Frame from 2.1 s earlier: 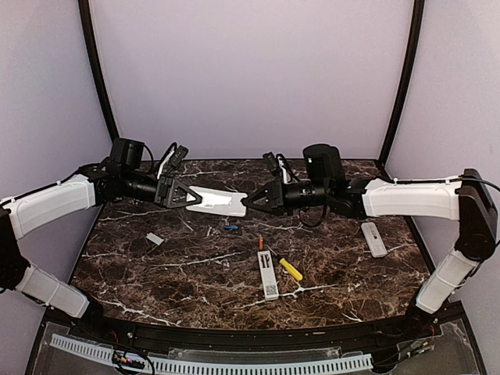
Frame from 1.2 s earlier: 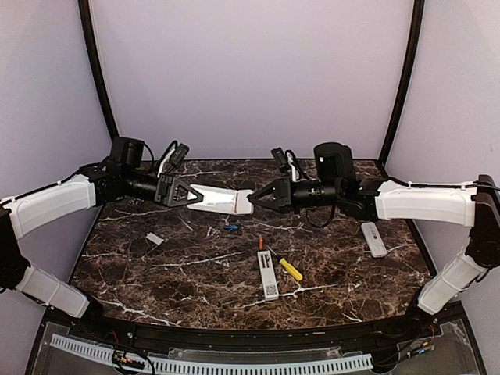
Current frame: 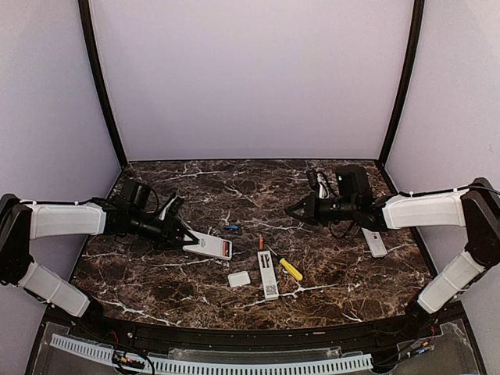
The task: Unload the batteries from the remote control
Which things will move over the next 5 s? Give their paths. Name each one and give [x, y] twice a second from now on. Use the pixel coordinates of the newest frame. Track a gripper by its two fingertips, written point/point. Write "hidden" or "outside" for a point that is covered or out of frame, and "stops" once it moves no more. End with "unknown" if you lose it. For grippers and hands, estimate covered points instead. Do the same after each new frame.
wide white remote control: [208, 245] [207, 252] [207, 254] [206, 256] stops
yellow screwdriver: [286, 264] [286, 264] [286, 264] [286, 264] [286, 264] [286, 264] [286, 264] [286, 264] [286, 262] [289, 252] [265, 226]
robot's left gripper: [194, 243]/[196, 241] [193, 249]/[195, 247] [196, 250]/[198, 248] [188, 255]/[197, 249] [175, 253]/[192, 245] [159, 195]/[181, 189] [153, 185]/[175, 182] [155, 186]/[177, 183] [156, 186]/[177, 183] [159, 184]/[179, 182] [189, 185]/[196, 186]
robot's right gripper: [287, 212]/[287, 212] [288, 222]/[290, 223] [286, 234]/[291, 235] [285, 239]/[292, 240] [283, 253]/[293, 254] [286, 268]/[297, 267] [285, 270]/[297, 268] [287, 273]/[297, 271] [289, 272]/[296, 271] [293, 264]/[297, 263] [270, 233]/[272, 233]

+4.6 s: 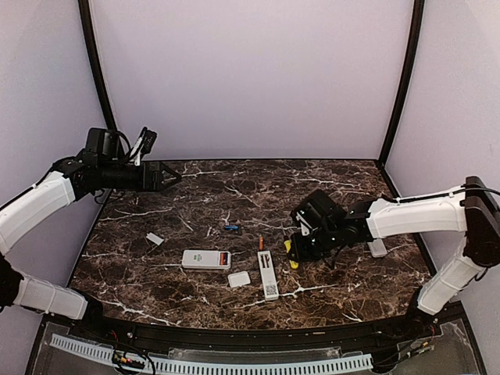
yellow screwdriver: [290, 249] [255, 217] [235, 216] [231, 217] [230, 217] [228, 214] [224, 205] [220, 189] [218, 180] [217, 178] [235, 173]
robot's left gripper: [164, 179]/[181, 178] [199, 188]/[204, 191] [214, 190]/[214, 189] [216, 189]/[215, 187] [216, 189]/[215, 188] [215, 191]/[215, 190] [209, 180]/[209, 180] [198, 164]/[197, 163] [194, 160]/[194, 159] [192, 159]/[192, 158] [195, 171]/[198, 164]
robot's right gripper: [290, 255]/[293, 255] [260, 231]/[262, 231] [240, 230]/[241, 230] [237, 231]/[238, 231] [235, 232]/[236, 231] [234, 230]/[235, 230] [238, 215]/[246, 213] [228, 193]/[233, 195] [225, 187]/[228, 189] [226, 183]/[227, 184] [237, 179]/[239, 180]

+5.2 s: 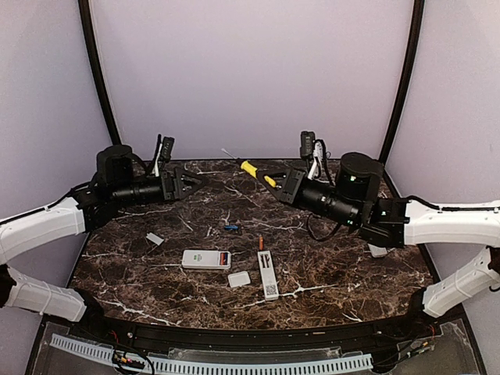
wide white remote control: [206, 259] [206, 259] [206, 260] [205, 262] [207, 266] [210, 270] stops
yellow screwdriver: [252, 170] [265, 190] [265, 197] [264, 199] [261, 211] [255, 228] [247, 240] [239, 247] [236, 250] stops
robot's left gripper: [197, 186]/[207, 181] [202, 227]/[219, 223] [204, 242]/[222, 238] [197, 253]/[216, 250] [200, 268]/[216, 262] [198, 257]/[211, 250] [195, 243]/[203, 238] [193, 260]/[201, 256] [198, 263]/[204, 260] [199, 266]/[203, 264] [200, 266]/[204, 264]
robot's right gripper: [259, 174]/[262, 176] [272, 193]/[275, 195] [271, 198]/[274, 199] [269, 202]/[273, 203] [268, 208]/[271, 209] [262, 227]/[265, 227] [247, 244]/[250, 245] [240, 250]/[244, 251] [239, 250]/[243, 250] stops

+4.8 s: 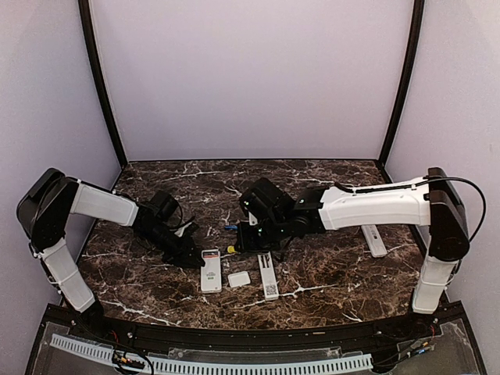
robot's left gripper: [200, 266]/[204, 264] [201, 266]/[204, 264] [201, 266]/[204, 265] [201, 266]/[203, 266] [201, 268]/[203, 267] [201, 269]/[202, 268] [202, 269]/[203, 269] [195, 250]/[203, 246] [194, 251]/[198, 248] stops

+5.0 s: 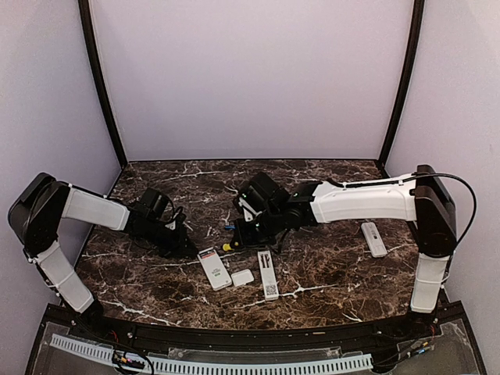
white battery cover: [242, 277] [242, 277] [242, 277] [242, 277] [242, 277] [242, 277] [248, 273] [244, 268] stops
yellow screwdriver: [230, 246] [228, 246] [229, 246] [227, 247] [226, 247] [229, 247] [218, 252] [219, 251] [235, 248] [236, 256] [235, 265]
robot's left gripper: [196, 253]/[197, 252] [197, 252]/[198, 252] [197, 252]/[198, 252] [197, 252]/[198, 252] [197, 252]/[198, 252] [197, 253]/[198, 252] [197, 255]/[197, 254] [194, 255]/[197, 253] [190, 256]/[198, 251] [196, 262]/[205, 255] [204, 263]/[213, 256]
robot's right gripper: [233, 246]/[236, 246] [231, 247]/[235, 246] [232, 245]/[236, 244] [231, 247]/[234, 246] [228, 249]/[232, 247] [231, 249]/[235, 249] [223, 252]/[226, 253] [223, 252]/[226, 253] [240, 247]/[244, 247] [248, 254]/[251, 253] [241, 264]/[245, 263]

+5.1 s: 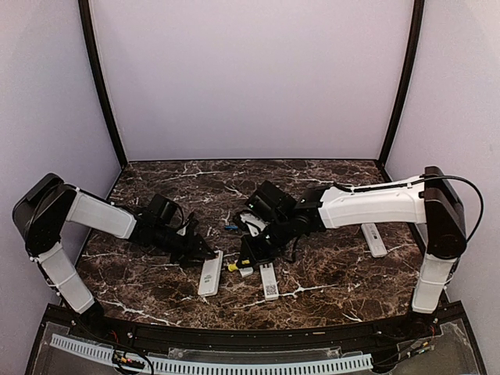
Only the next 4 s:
wide white remote control: [210, 273] [209, 273] [211, 271] [211, 271] [211, 271] [216, 273] [222, 275] [223, 277] [225, 278]
yellow screwdriver: [235, 266] [239, 264] [249, 254] [254, 249] [256, 244] [256, 247] [256, 253] [257, 255] [259, 258]
robot's left gripper: [206, 262]/[215, 255] [205, 255]/[218, 250] [195, 255]/[214, 254] [201, 272]/[225, 272] [203, 268]/[227, 273] [204, 271]/[219, 279] [211, 275]/[224, 285] stops
robot's right gripper: [239, 266]/[243, 265] [245, 263]/[249, 263] [255, 255]/[258, 254] [259, 245]/[263, 244] [262, 244]/[265, 244] [263, 245]/[267, 244] [262, 252]/[265, 252] [265, 259]/[269, 257] [265, 258]/[268, 256]

